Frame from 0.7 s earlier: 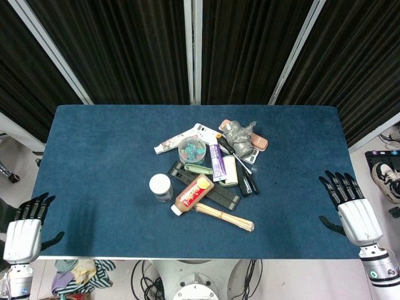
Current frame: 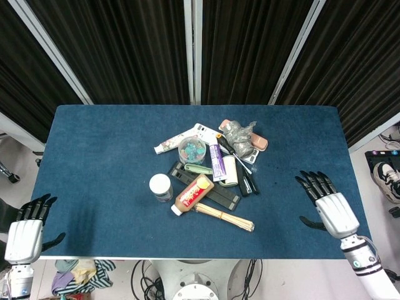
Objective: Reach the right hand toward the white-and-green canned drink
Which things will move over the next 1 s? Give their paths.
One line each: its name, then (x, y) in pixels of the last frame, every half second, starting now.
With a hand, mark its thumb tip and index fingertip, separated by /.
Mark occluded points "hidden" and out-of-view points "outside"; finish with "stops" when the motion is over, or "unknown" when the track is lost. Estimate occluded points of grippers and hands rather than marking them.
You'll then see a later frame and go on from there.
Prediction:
left robot hand: (64, 234)/(56, 198) (61, 236)/(52, 200) (58, 238)/(47, 202)
right robot hand: (301, 217)/(296, 178) (218, 207)/(201, 169) (169, 201)/(153, 172)

